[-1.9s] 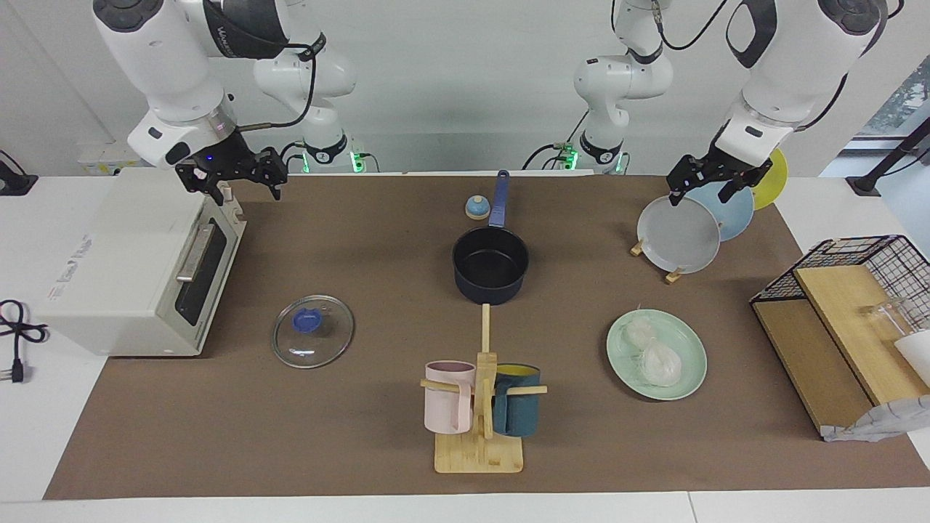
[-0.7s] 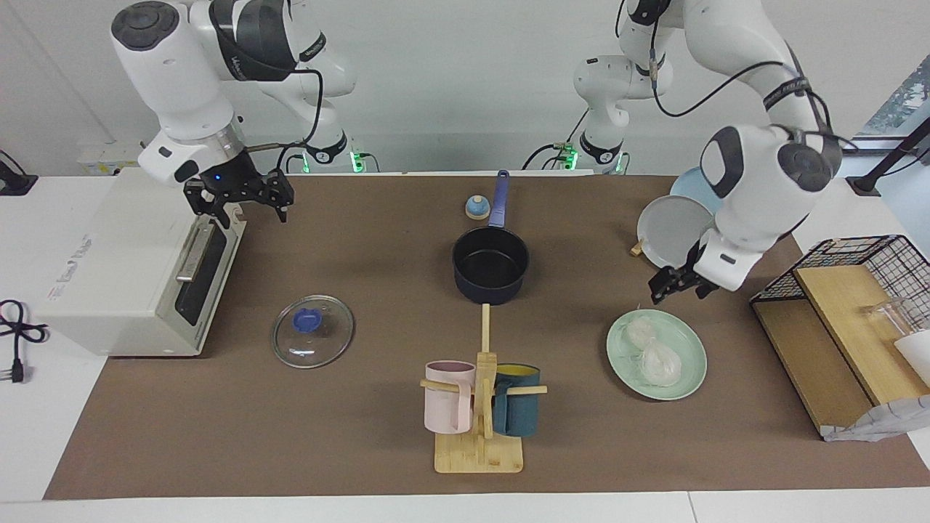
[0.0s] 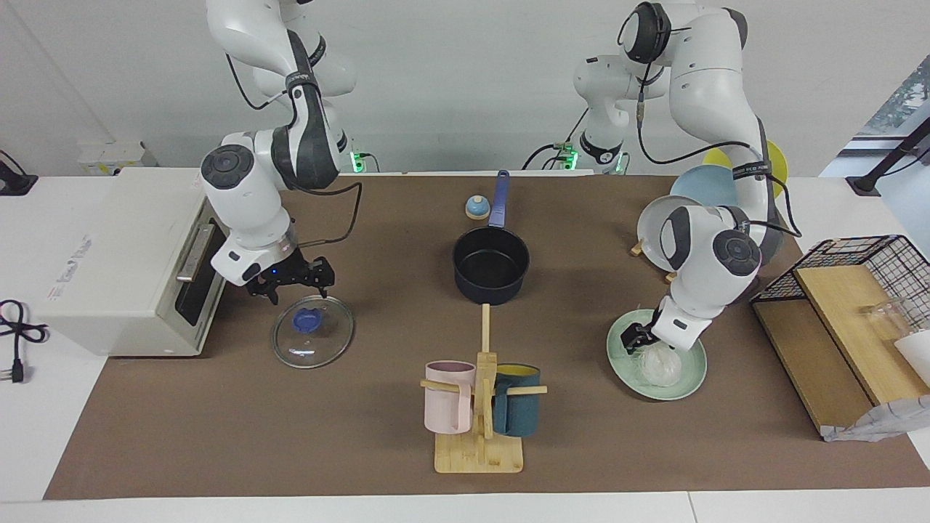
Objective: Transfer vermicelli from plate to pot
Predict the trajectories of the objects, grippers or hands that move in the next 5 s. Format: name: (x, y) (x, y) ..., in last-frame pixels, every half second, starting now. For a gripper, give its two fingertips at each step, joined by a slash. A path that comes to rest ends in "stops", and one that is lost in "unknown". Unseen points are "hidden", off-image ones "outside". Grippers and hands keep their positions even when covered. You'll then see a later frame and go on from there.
white vermicelli bundle: (655, 356) (655, 354) (656, 326) (545, 228) (489, 242) (492, 257) (493, 270) stops
glass lid with blue knob: (312, 331) (312, 331) (312, 331) (312, 330) (310, 326) (305, 301) (295, 257) (347, 240) (443, 246) (489, 248) (492, 252)
robot's left gripper: (634, 350)/(673, 344) (647, 353)/(664, 350) (645, 306)/(657, 304) (519, 206)/(532, 204) (481, 238)/(492, 236) (485, 264)/(496, 262) (486, 264)/(514, 261) (612, 232)/(654, 228) (636, 216)/(682, 213) (643, 214)/(690, 211) (647, 214)/(693, 211)
robot's right gripper: (278, 302)/(323, 296) (284, 317)/(326, 312) (290, 325)/(330, 319) (295, 326)/(323, 321) (293, 320)/(322, 313) (288, 288)/(320, 281) (274, 248)/(308, 241) (323, 230)/(357, 224) (430, 237)/(461, 234) (476, 236)/(504, 234) (480, 243)/(508, 241)

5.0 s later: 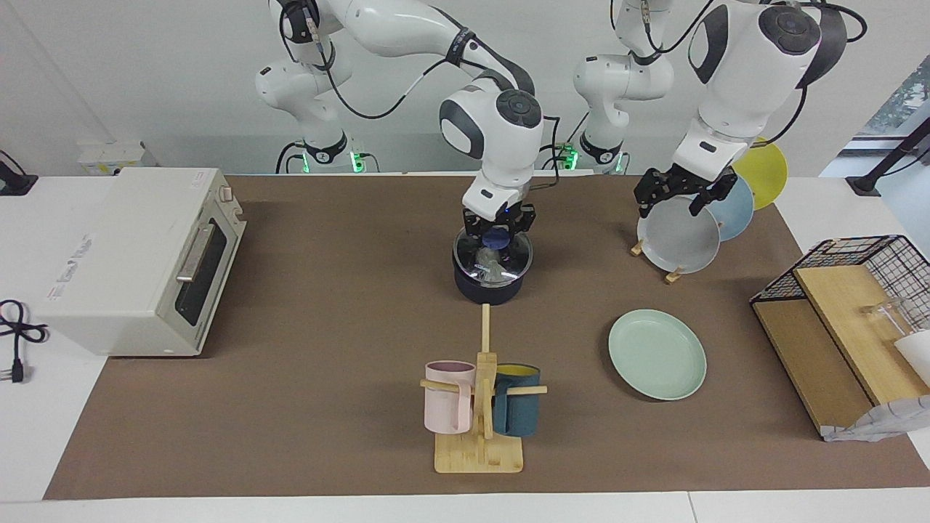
robot's right gripper: (480, 244)/(508, 242) (477, 248)/(504, 246) (479, 248)/(506, 246) (479, 248)/(506, 246) (478, 248)/(505, 247) (452, 255)/(494, 253) (437, 248)/(481, 246) (321, 222)/(372, 223) (253, 201)/(305, 204) (230, 203)/(282, 203) (219, 200)/(271, 202)

